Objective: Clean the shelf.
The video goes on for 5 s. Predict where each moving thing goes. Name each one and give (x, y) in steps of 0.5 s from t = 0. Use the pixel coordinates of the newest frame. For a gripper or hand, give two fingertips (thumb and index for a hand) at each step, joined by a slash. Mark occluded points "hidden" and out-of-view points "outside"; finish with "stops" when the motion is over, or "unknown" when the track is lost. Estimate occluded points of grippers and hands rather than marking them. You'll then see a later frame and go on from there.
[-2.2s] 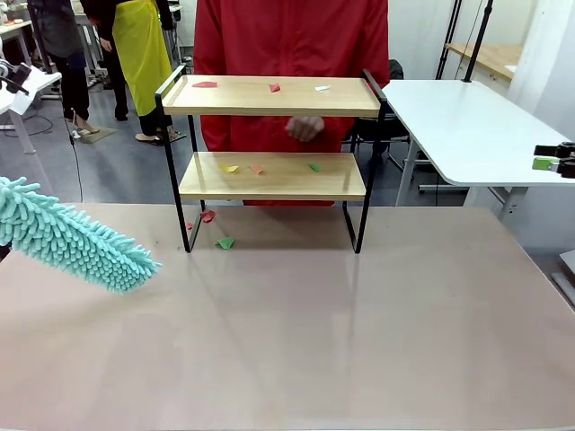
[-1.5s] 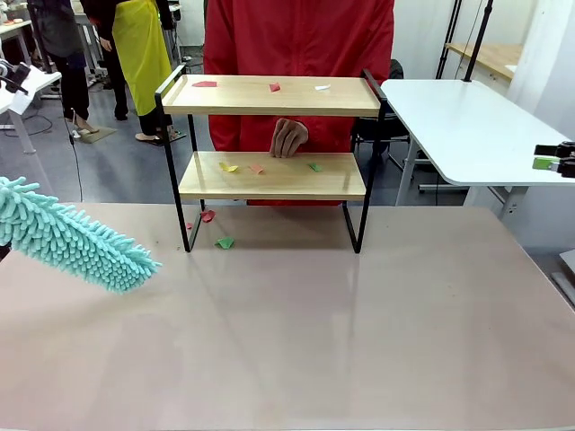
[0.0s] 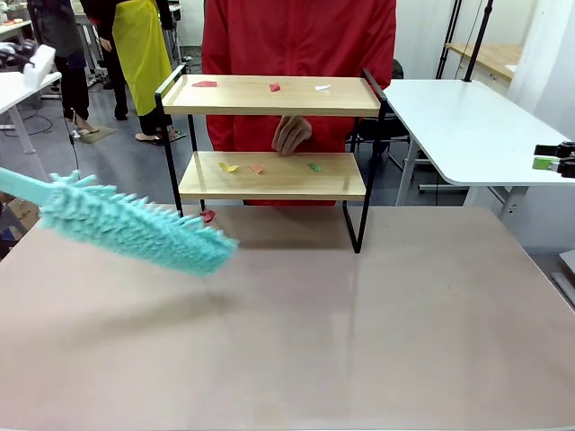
turquoise microfiber duster: (110, 220) (202, 189) (258, 173) (310, 159) (327, 152) (321, 146) (324, 144) (337, 157) (341, 171) (340, 174) (311, 172)
person's hand: (282, 146)/(274, 149) (341, 160)/(350, 174) outside outside outside outside outside outside outside outside outside
robot's left gripper: outside (98, 187)/(98, 184) (183, 185)/(179, 183) (267, 177)/(260, 177) (317, 169)/(310, 170) (316, 170)/(308, 171) (346, 168)/(338, 169) (363, 188)/(356, 190) (365, 211)/(358, 212) (362, 213)/(355, 215) (323, 213)/(317, 214)

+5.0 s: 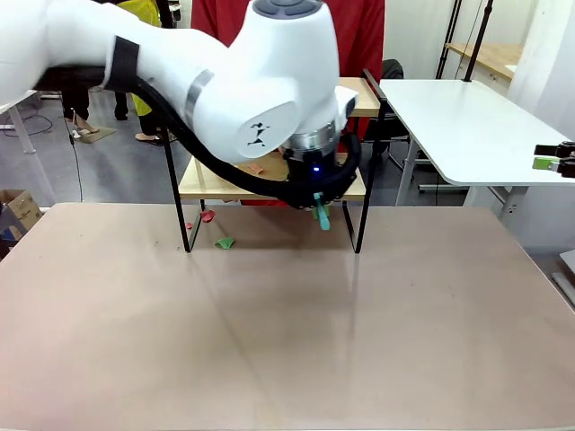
turquoise microfiber duster: (311, 172) (259, 171) (214, 169) (191, 167) (197, 161) (210, 155) (230, 159) (245, 171) (213, 179) (135, 212) (59, 245)
orange paper scrap: (257, 169) hidden hidden (156, 218) (156, 218) (156, 218) (156, 218) (156, 218) (156, 218) hidden (156, 218)
robot's left gripper: (323, 213)/(317, 214) (256, 209)/(250, 210) (202, 209)/(196, 209) (179, 198)/(172, 198) (183, 200)/(176, 199) (210, 185)/(203, 185) (210, 187)/(204, 187) (185, 204)/(181, 203) (123, 193)/(122, 191) (20, 191)/(21, 187) outside

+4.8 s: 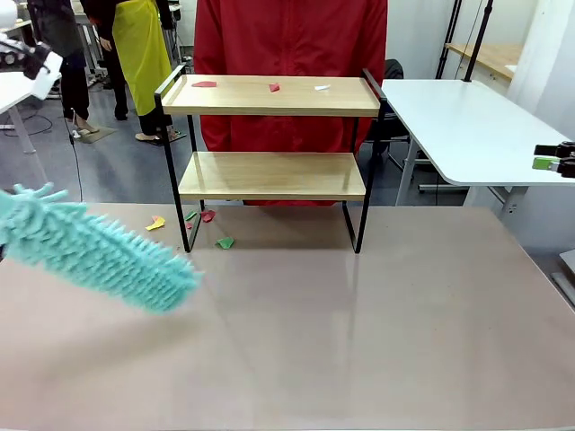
turquoise microfiber duster: (66, 241) (47, 251) (47, 252) (48, 253) (48, 253) (48, 253) (48, 253) (74, 236) (178, 154) (302, 48) (369, 3)
person's hand: outside outside outside (322, 148)/(326, 156) (253, 59)/(243, 62) (253, 74)/(243, 77) (253, 74)/(243, 77) (253, 74)/(243, 77) (280, 77)/(275, 84) outside outside
robot's left gripper: outside outside outside outside outside outside outside outside (43, 128)/(47, 123) (160, 39)/(159, 37) outside

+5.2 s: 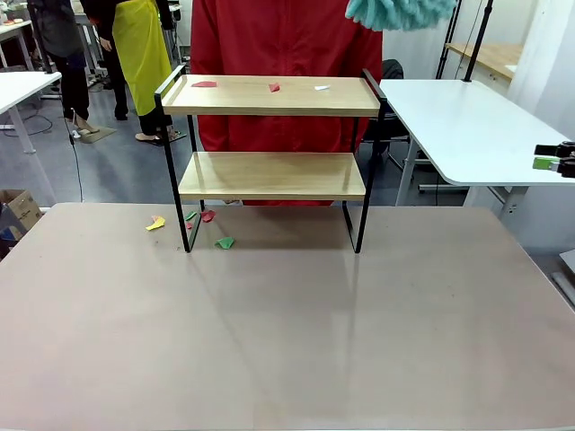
turquoise microfiber duster: (382, 0) (402, 18) (399, 2) (382, 24) (375, 61) (380, 81) (363, 91) (339, 88) (281, 87) (222, 91) (169, 85)
small red paper scrap: (274, 87) (274, 87) (274, 87) (274, 87) (274, 87) (274, 87) (274, 87) (271, 87) (250, 87) (197, 99) (176, 163)
white paper scrap: (322, 88) (322, 88) (322, 88) (322, 88) (322, 88) (322, 88) (322, 88) (305, 86) (263, 83) hidden hidden
robot's left gripper: outside (398, 28)/(387, 27) (394, 7)/(382, 6) (399, 50)/(388, 49) (407, 86)/(397, 86) (413, 108)/(404, 108) (392, 122)/(384, 122) (358, 118)/(350, 118) (291, 121)/(283, 120) (229, 128)/(221, 127) (162, 125)/(153, 124)

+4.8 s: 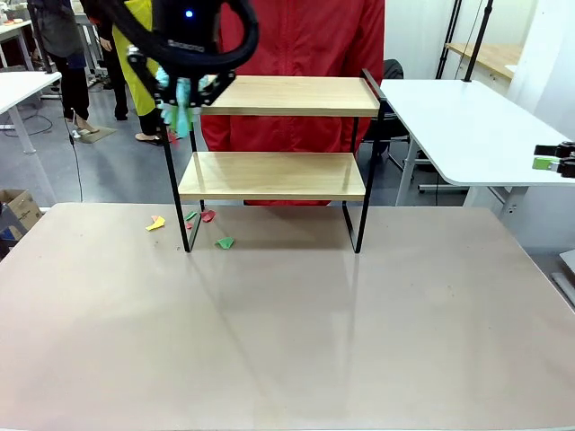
turquoise microfiber duster: (182, 92) (150, 76) (141, 75) (172, 45) (213, 20) (252, 26) (289, 82) (196, 167) (115, 220) (96, 236) (97, 237)
small red paper scrap: (172, 137) (183, 200) (188, 225) (188, 225) (188, 225) (188, 225) (188, 225) hidden (188, 225) stops
robot's left gripper: (185, 127)/(176, 126) (152, 109)/(142, 108) (154, 108)/(145, 107) (177, 72)/(168, 72) (171, 46)/(164, 47) (170, 64)/(166, 64) (176, 99)/(175, 97) (94, 131)/(97, 127) outside/(2, 158) outside outside

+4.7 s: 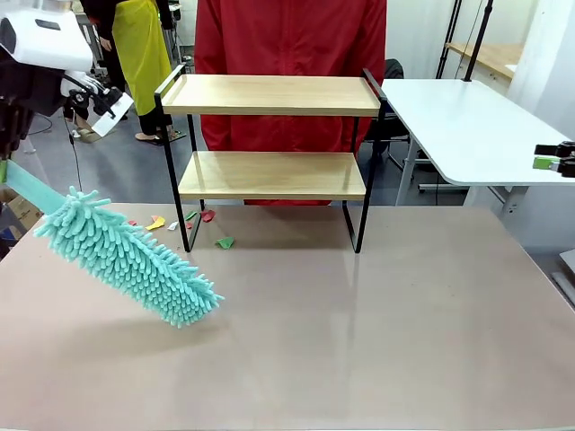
turquoise microfiber duster: (97, 237) (97, 237) (106, 238) (156, 242) (215, 248) (255, 243) (272, 243) stops
robot's left gripper: outside outside outside (49, 215)/(53, 210) (105, 240)/(108, 235) (153, 253)/(155, 248) (164, 258)/(166, 253) stops
robot's right gripper: (539, 152)/(538, 162) (539, 152)/(538, 162) (539, 146)/(540, 157) (539, 95)/(565, 100) (485, 105)/(524, 109) (442, 105)/(467, 118) (432, 97)/(444, 116) (426, 103)/(439, 122) (389, 151)/(396, 176) (371, 183)/(378, 211) (363, 207)/(375, 232)

